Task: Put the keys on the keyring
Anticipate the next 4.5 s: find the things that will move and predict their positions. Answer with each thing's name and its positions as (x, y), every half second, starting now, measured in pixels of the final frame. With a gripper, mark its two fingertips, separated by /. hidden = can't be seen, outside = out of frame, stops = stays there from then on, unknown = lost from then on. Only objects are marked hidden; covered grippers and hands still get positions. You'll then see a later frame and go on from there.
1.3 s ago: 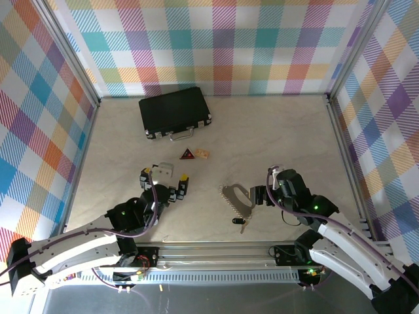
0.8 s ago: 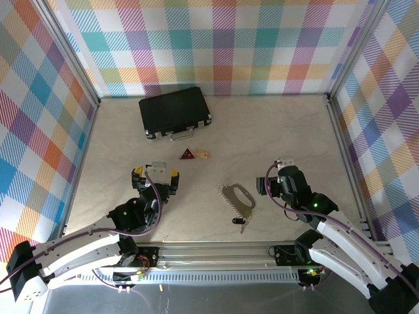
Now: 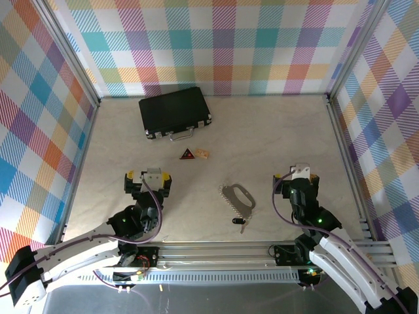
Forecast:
robot's left gripper: (133, 171)/(160, 172) (127, 176)/(153, 175) (125, 172)/(150, 170) (124, 166)/(148, 163) (125, 160)/(149, 156) (127, 158)/(150, 154) stops
robot's right gripper: (280, 175)/(306, 175) (280, 178)/(305, 176) (282, 174)/(306, 173) (278, 165)/(302, 164) (277, 157)/(300, 155) (276, 156)/(297, 155) (277, 150)/(298, 150) (277, 152)/(298, 151) (280, 151)/(301, 152) (280, 151)/(301, 152)

